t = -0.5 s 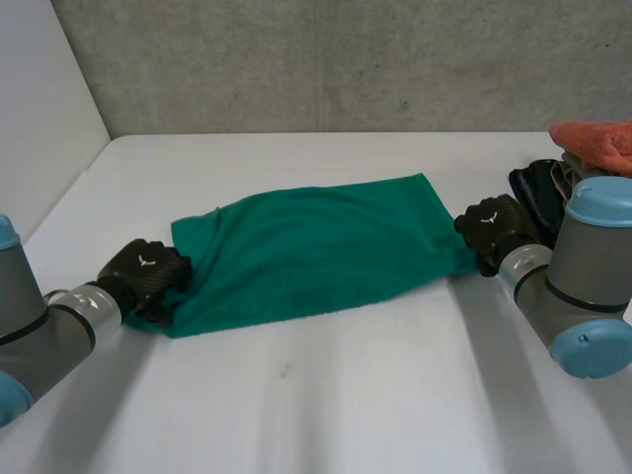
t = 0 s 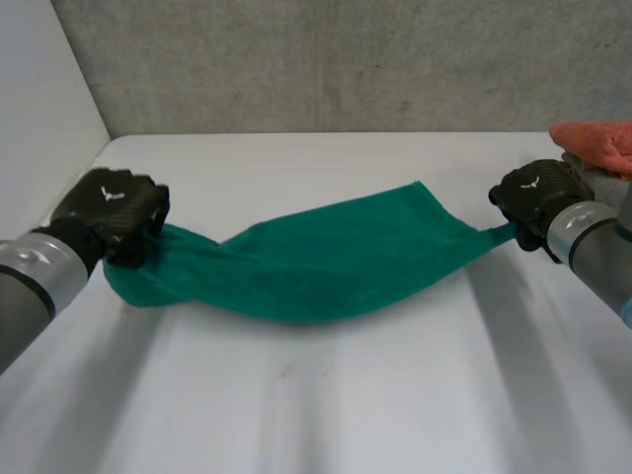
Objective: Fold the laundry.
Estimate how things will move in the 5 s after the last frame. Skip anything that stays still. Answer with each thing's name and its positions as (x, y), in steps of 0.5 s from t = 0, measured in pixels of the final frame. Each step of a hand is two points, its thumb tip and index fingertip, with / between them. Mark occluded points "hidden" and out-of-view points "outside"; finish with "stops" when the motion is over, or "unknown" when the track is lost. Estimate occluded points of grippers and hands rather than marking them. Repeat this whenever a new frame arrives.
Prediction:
green towel: (318, 261) (318, 256) (318, 252) (318, 249) (319, 248) (320, 248) (322, 248) (322, 243) (326, 273) (300, 158) (303, 175)
left gloved robot hand: (139, 261)/(158, 229) (145, 280)/(163, 246) (150, 300)/(168, 262) (155, 311)/(173, 273) (162, 291)/(177, 260) (170, 285)/(184, 255) (180, 298)/(195, 265) (157, 256)/(171, 229) (141, 239)/(156, 217) (137, 175)/(149, 147) (146, 218)/(157, 190)
right gloved robot hand: (522, 243)/(508, 219) (503, 246)/(488, 222) (484, 250)/(469, 225) (468, 253)/(453, 228) (465, 255)/(451, 230) (466, 258)/(450, 233) (470, 260)/(453, 236) (501, 245)/(484, 221) (526, 224)/(506, 204) (518, 155)/(501, 131) (487, 214)/(472, 189)

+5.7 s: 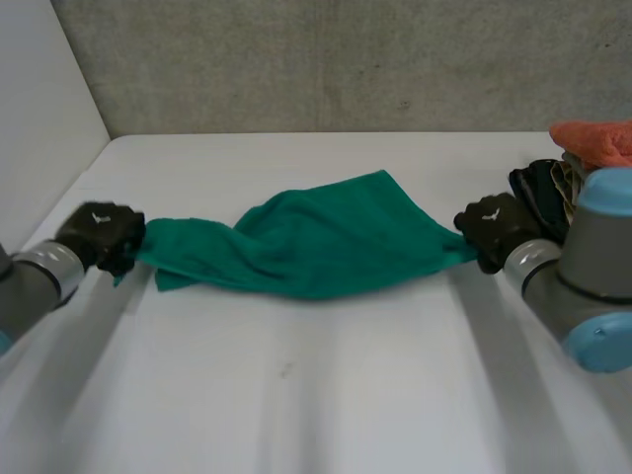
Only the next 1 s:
green towel: (316, 243) (315, 236) (327, 128)
left gloved robot hand: (125, 270)/(137, 249) (93, 185)/(104, 169) (89, 108)/(101, 95)
right gloved robot hand: (484, 266)/(469, 242) (543, 182)/(523, 162) (532, 107)/(519, 83)

